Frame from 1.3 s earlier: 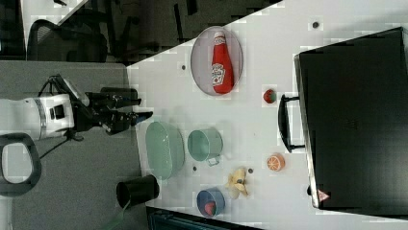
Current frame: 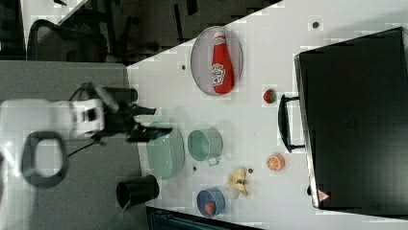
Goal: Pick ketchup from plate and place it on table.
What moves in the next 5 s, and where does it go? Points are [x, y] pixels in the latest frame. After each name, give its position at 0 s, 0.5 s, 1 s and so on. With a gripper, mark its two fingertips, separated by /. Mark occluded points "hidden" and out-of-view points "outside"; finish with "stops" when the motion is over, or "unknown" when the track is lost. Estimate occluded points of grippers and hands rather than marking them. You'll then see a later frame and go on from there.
red ketchup bottle: [222, 65] [222, 65] [222, 65] [222, 65] [222, 64] [221, 62] [219, 59] [214, 63] [206, 79] [197, 95] [210, 110]
black robot gripper: [172, 130]/[156, 111] [192, 116]/[175, 104] [207, 101]/[191, 94] [219, 87]/[204, 81] [230, 74]/[217, 71] [235, 71]/[224, 71] [233, 68]/[222, 68] [228, 74]/[216, 73] [220, 91]/[207, 90] [212, 109]/[198, 106] [224, 124]/[211, 121]

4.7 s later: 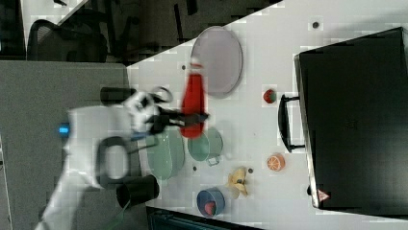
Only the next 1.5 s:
red ketchup bottle: [193, 102] [223, 117] [243, 124] [247, 120]
black robot gripper: [208, 116]/[194, 114] [236, 131]/[224, 127] [242, 131]/[227, 126] [214, 109]/[194, 103]

